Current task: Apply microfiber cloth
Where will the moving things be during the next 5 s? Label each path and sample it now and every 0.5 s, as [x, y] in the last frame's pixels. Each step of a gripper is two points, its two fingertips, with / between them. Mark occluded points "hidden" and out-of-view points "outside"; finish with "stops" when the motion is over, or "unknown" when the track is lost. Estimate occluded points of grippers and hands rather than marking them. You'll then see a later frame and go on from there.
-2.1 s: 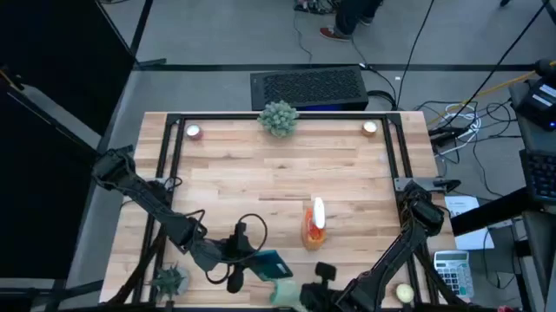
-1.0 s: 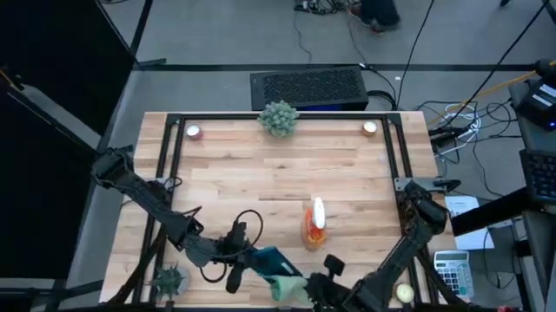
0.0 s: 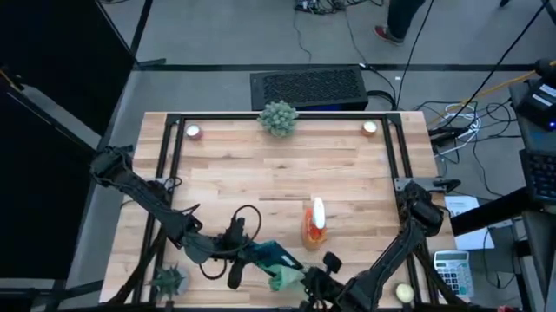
dark tablet: [276, 258] [267, 234] [258, 210] [249, 185] [248, 179] stops
green microfiber cloth: [287, 278] [293, 279] [300, 279] [307, 280] [306, 280] [305, 280] [322, 272] [352, 251] [359, 237] stops
left gripper: [265, 251]/[263, 257] [260, 231]/[259, 236] [255, 211]/[255, 216] [250, 192]/[250, 196] [248, 195]/[248, 199] [242, 200]/[244, 209] [247, 224]/[249, 239] [250, 235]/[250, 250] [255, 235]/[254, 251] [264, 219]/[266, 234] [274, 198]/[278, 212]
right gripper: [292, 277]/[294, 273] [296, 281]/[298, 277] [300, 285]/[302, 281] [304, 289]/[306, 285] [303, 288]/[305, 284] [302, 289]/[304, 285] [317, 277]/[320, 274] [347, 252]/[351, 250] [357, 236]/[361, 234] [356, 237]/[361, 235] [348, 239]/[358, 233]

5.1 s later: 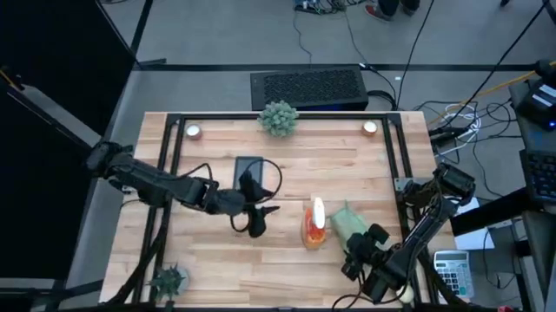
left gripper: [275, 194]/[281, 207] [276, 185]/[282, 198] [277, 181]/[283, 194] [279, 180]/[283, 190] [280, 182]/[281, 188] [280, 184]/[280, 186] [280, 184]/[280, 186] [275, 185]/[275, 187] [263, 187]/[263, 190] [251, 190]/[251, 192] [242, 191]/[242, 193]
right gripper: [347, 239]/[358, 233] [345, 237]/[357, 230] [341, 224]/[349, 212] [336, 213]/[341, 201] [334, 206]/[334, 199] [338, 201]/[338, 198] [345, 195]/[345, 192] [352, 190]/[352, 188] [351, 194]/[351, 192] [350, 198]/[350, 195] [350, 199]/[350, 197]

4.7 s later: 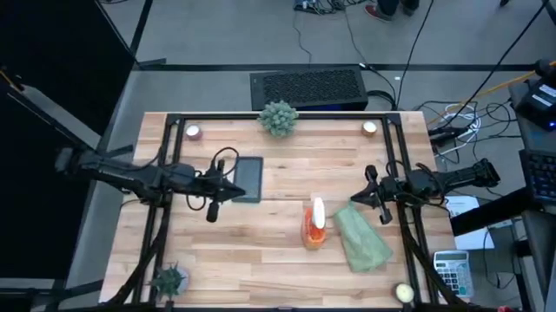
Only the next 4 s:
left gripper: [246, 191]/[246, 193] [239, 191]/[239, 193] [231, 191]/[231, 193] [225, 193]/[225, 196] [225, 189]/[225, 192] [220, 187]/[220, 190] stops

